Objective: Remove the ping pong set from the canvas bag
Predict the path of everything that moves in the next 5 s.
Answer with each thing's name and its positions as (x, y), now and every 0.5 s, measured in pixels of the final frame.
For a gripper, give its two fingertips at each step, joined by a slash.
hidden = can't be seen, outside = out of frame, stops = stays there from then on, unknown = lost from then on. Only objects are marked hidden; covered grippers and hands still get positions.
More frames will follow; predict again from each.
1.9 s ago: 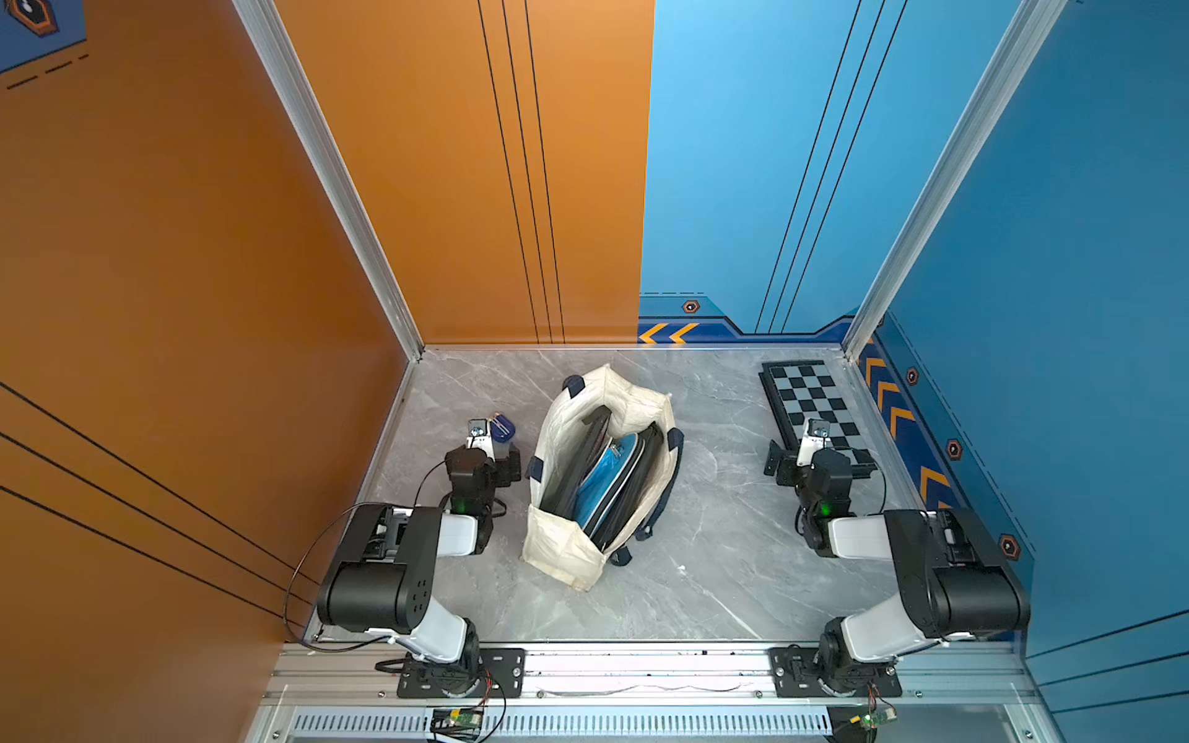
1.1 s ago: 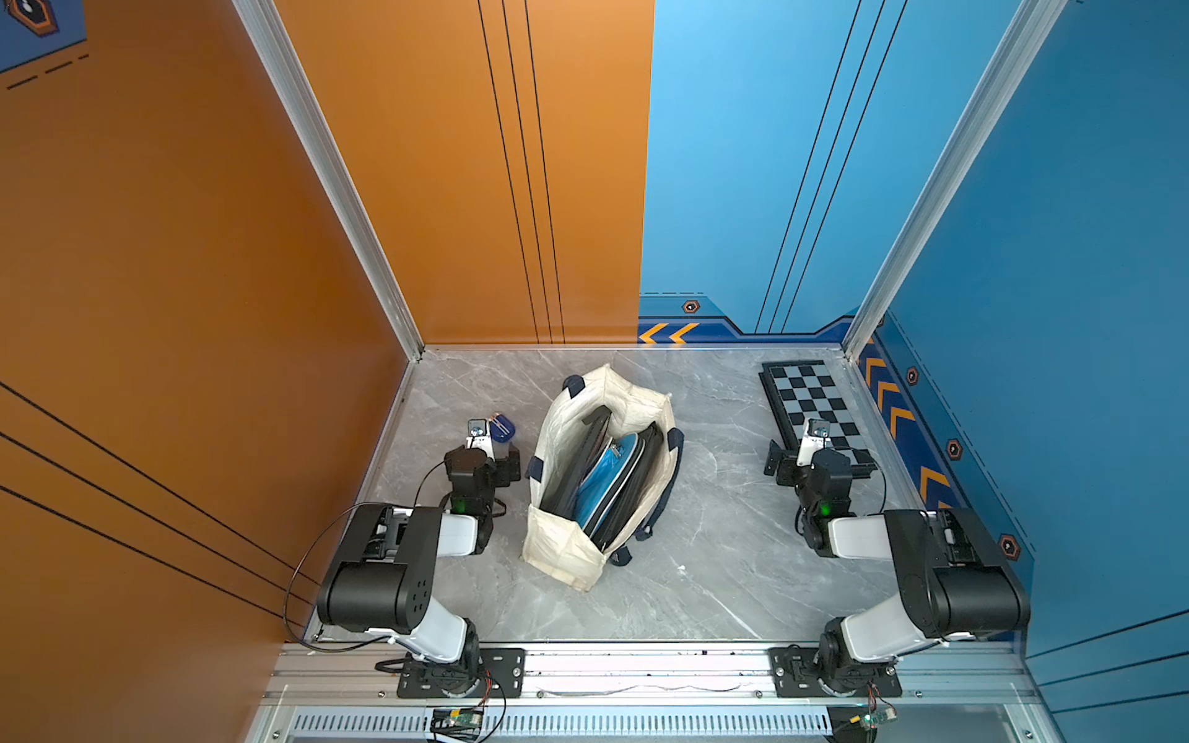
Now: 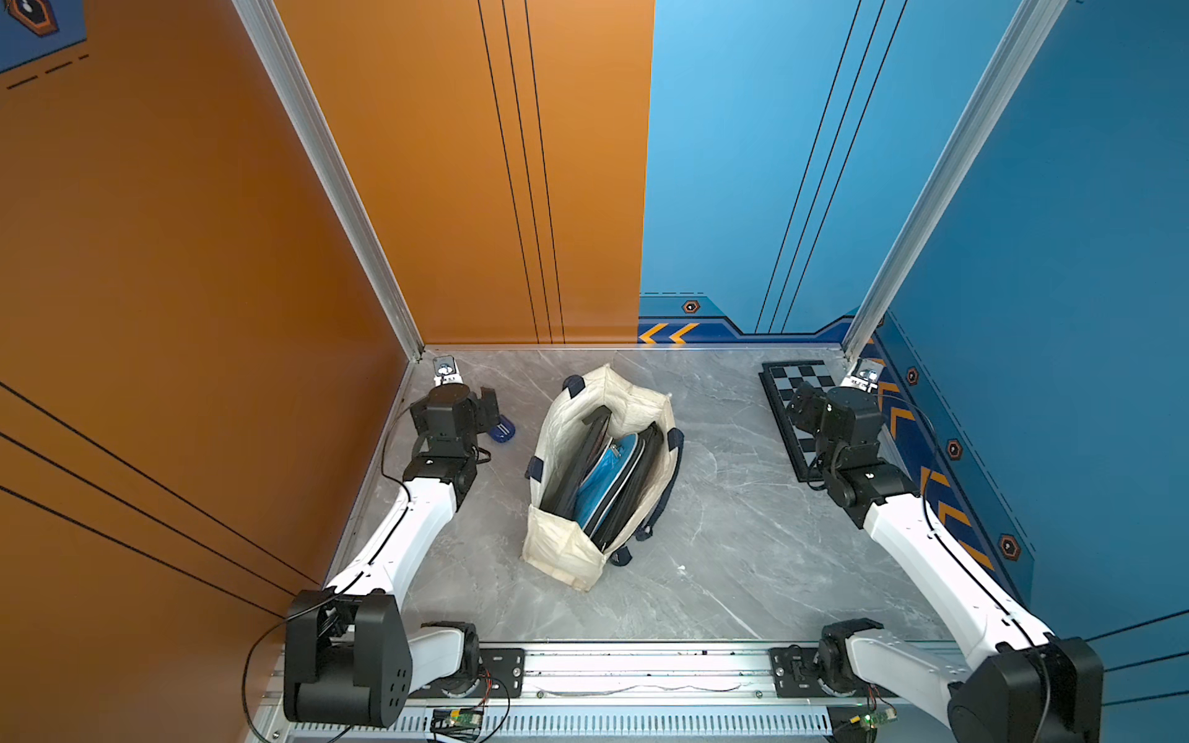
blue paddle case: (607, 481) (607, 481) (607, 481) (607, 481) (607, 481) (607, 482) (603, 482) (592, 479) (590, 477) (589, 466) (587, 440)
black paddle case: (630, 487) (630, 487) (630, 487) (630, 487) (630, 487) (629, 487) (625, 487) (615, 483) (615, 479) (615, 461) (617, 434)
robot's left gripper: (432, 400)/(482, 391) (455, 388)/(506, 382) (533, 395)/(575, 407) (531, 407)/(571, 423) (514, 427)/(549, 432) (535, 441)/(554, 445) (546, 446)/(547, 446) stops
robot's right gripper: (805, 385)/(857, 405) (706, 408)/(754, 409) (662, 424)/(706, 420) (627, 430)/(667, 424) (587, 453)/(621, 449) (605, 452)/(638, 454) (611, 473)/(645, 477) (608, 467)/(622, 470) (607, 462)/(612, 463) (604, 444)/(609, 444) (600, 430)/(605, 429)

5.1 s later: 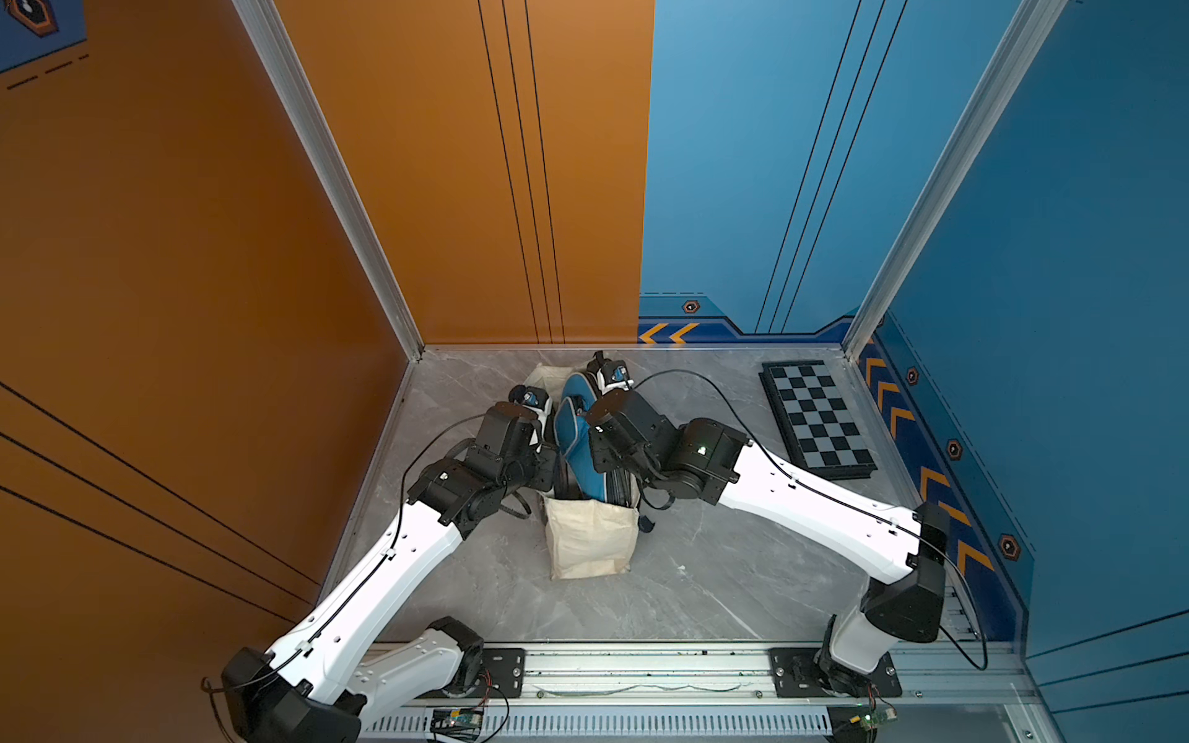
blue paddle case: (587, 437) (596, 411) (624, 396) (606, 387) (589, 379) (595, 392) (608, 412) (620, 431) (625, 448) (625, 458) (609, 452)
black paddle case: (617, 431) (630, 405) (658, 385) (631, 415) (604, 445) (599, 454) (600, 458) (602, 462) (603, 464) (605, 465) (615, 465)
robot's right gripper: (602, 427)/(606, 426) (625, 395)/(629, 394) (659, 358)/(663, 357) (697, 347)/(701, 347) (608, 345)/(612, 344) (593, 344)/(597, 343) (619, 366)/(623, 366) (631, 387)/(634, 386) (607, 414)/(610, 412) (616, 430)/(618, 427) (594, 408)/(596, 407)

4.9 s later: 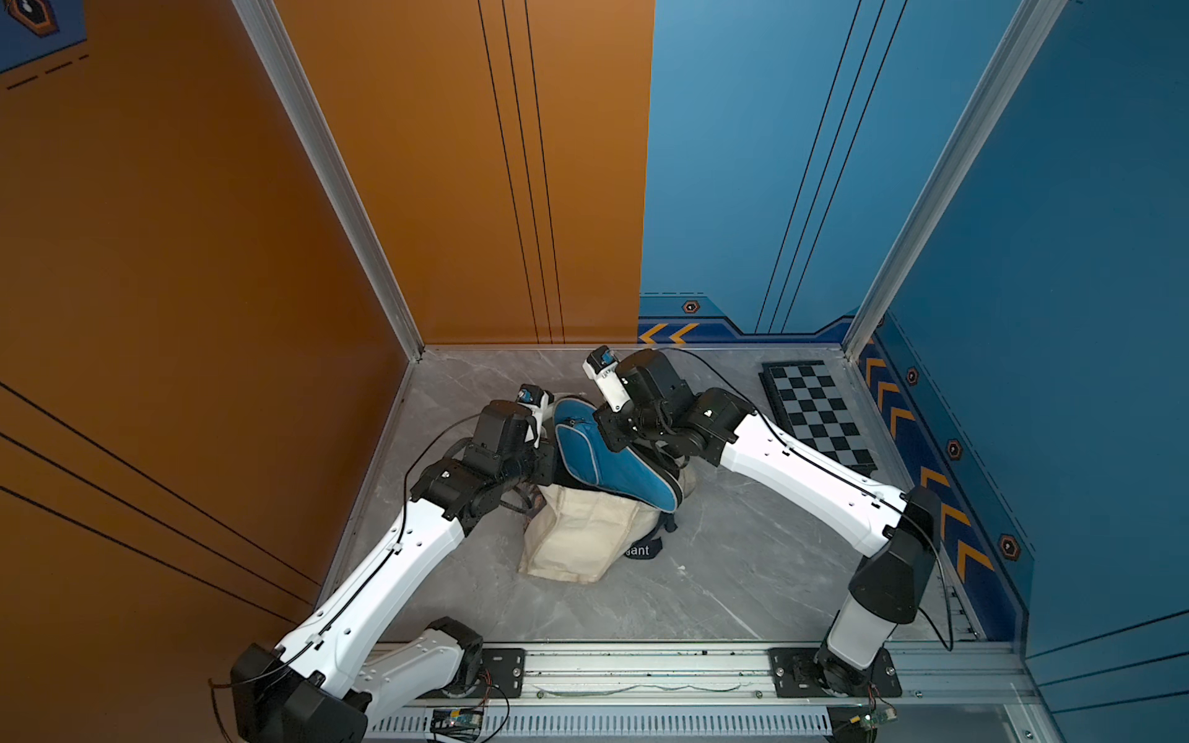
blue paddle case: (611, 455) (602, 440) (602, 442) (598, 446) (598, 448) (589, 455) (609, 426) (740, 389) (745, 403) (678, 397) (632, 397)
robot's right gripper: (596, 415)/(598, 414) (610, 397)/(612, 397) (601, 404)/(624, 406) (602, 439)/(627, 433) (604, 452)/(629, 445) (590, 461)/(591, 460) (613, 432)/(615, 431) (756, 387)/(758, 388) (762, 413)/(763, 414) (698, 399)/(699, 401) (639, 397)/(645, 406)

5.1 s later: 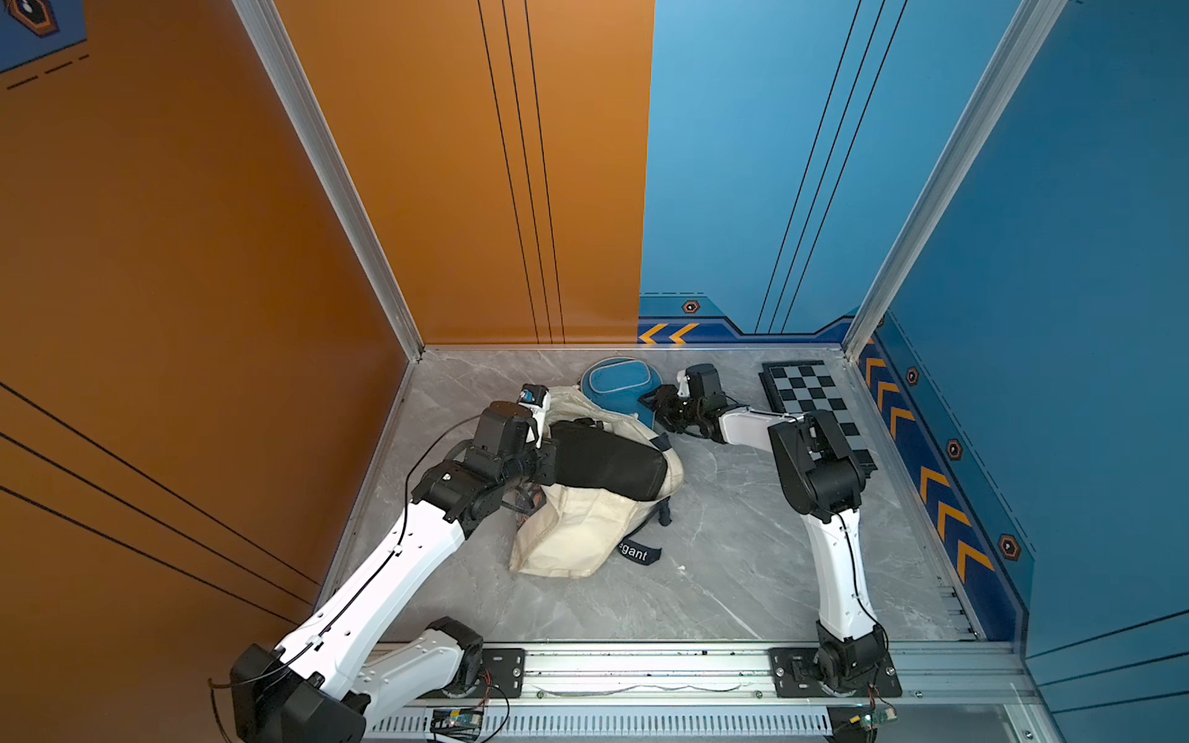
cream canvas tote bag: (591, 483) (591, 483) (590, 483) (589, 483) (581, 481) (578, 478) (578, 477) (571, 484) stops
black paddle case: (606, 459) (606, 459) (605, 459) (604, 459) (594, 457) (585, 455) (582, 455) (570, 455) (562, 457) (550, 460) (544, 463)
robot's left gripper: (551, 445)/(552, 445) (552, 445)/(553, 445) (552, 446)/(552, 447) (554, 448)/(555, 448) (555, 449)/(556, 449) (555, 451)/(556, 451) (555, 451)/(556, 451) (552, 447)/(562, 449) (545, 416)/(574, 417) (541, 419)/(569, 412) (521, 436)/(552, 427)
robot's right gripper: (641, 398)/(652, 412) (693, 351)/(717, 366) (658, 457)/(689, 456) (637, 477)/(667, 479) (620, 463)/(641, 468) (594, 451)/(614, 454) (611, 453)/(615, 453) (596, 451)/(597, 451) (583, 462)/(584, 461) (572, 472)/(573, 471) (565, 478)/(566, 477)

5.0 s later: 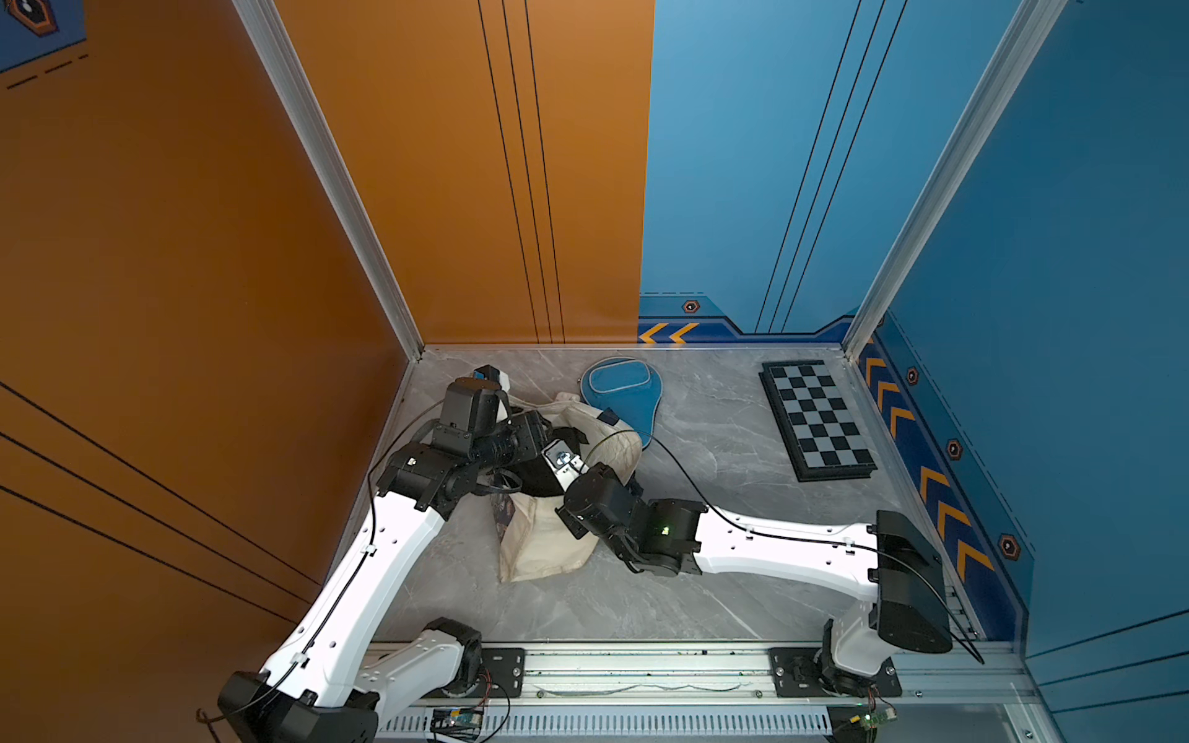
dark case with red paddle: hidden hidden hidden (542, 440) (542, 440) (544, 438) (543, 437) (546, 431) (552, 424) (567, 429) (561, 439)
black paddle case: (544, 463) (544, 463) (546, 463) (578, 463) stops
robot's left gripper: (521, 436)/(552, 427) (524, 447)/(554, 436) (543, 446)/(550, 443) (544, 442)/(546, 441) (544, 441)/(545, 440) (547, 443)/(549, 442) (545, 448)/(547, 447) (543, 449)/(545, 449) (549, 450)/(551, 450) (556, 454)/(558, 455) (559, 456)/(561, 457)
robot's right gripper: (565, 478)/(566, 477) (562, 482)/(563, 481) (562, 485)/(563, 484) (557, 491)/(582, 467) (594, 432)/(629, 424) (547, 430)/(579, 431) (543, 434)/(575, 436) (541, 430)/(573, 434) (551, 410)/(581, 418) (553, 399)/(582, 409) (548, 432)/(575, 436)

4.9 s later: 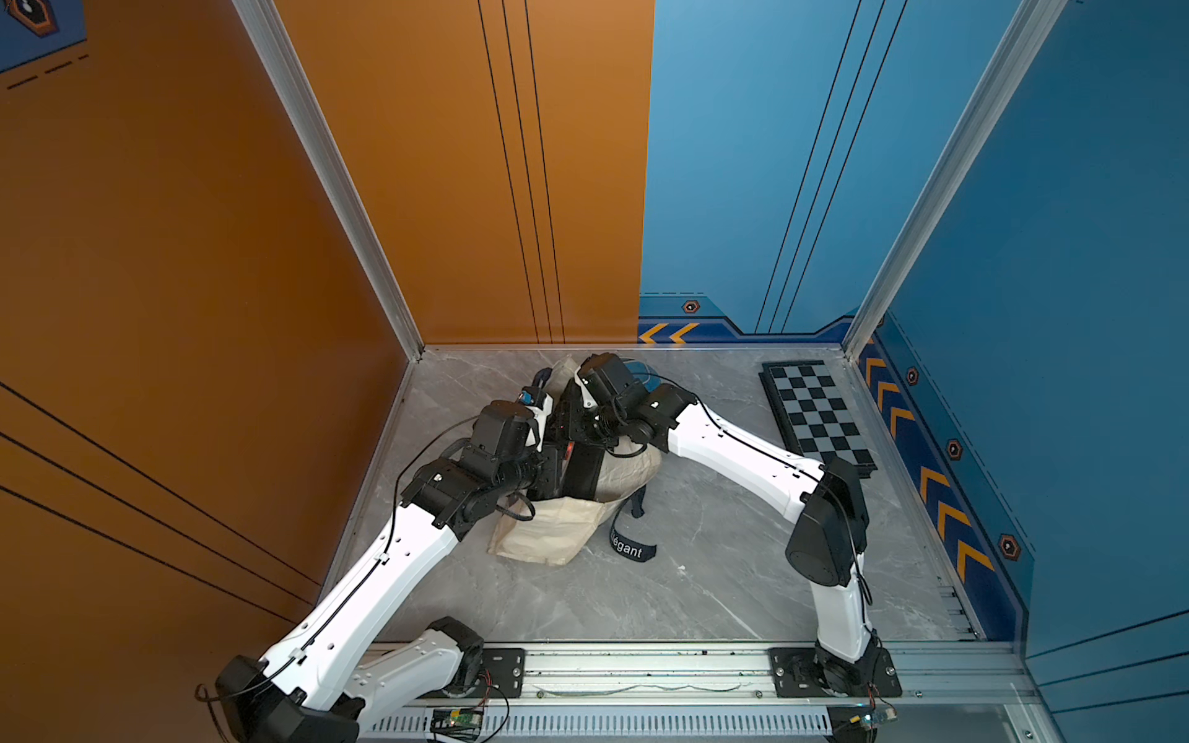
dark case with red paddle: (561, 440) (561, 433) (570, 433) (564, 439) (551, 449) (548, 450) (577, 426) (673, 391) (706, 390) stops
black paddle case: (583, 464) (572, 466) (576, 468) (570, 473) (555, 477) (550, 477) stops
robot's left gripper: (558, 454)/(560, 455) (553, 453)/(569, 456) (512, 409)/(550, 409) (511, 412)/(547, 405) (510, 396)/(541, 389) (502, 396)/(511, 394) (499, 395)/(500, 394) stops
robot's right gripper: (547, 429)/(577, 434) (557, 429)/(565, 430) (574, 431)/(581, 432) (568, 440)/(575, 440) (548, 452)/(556, 451) (547, 452)/(554, 451) (563, 434)/(571, 432) (684, 378)/(694, 376) (707, 388)/(715, 385) (688, 414)/(692, 410) (693, 400)/(697, 394)

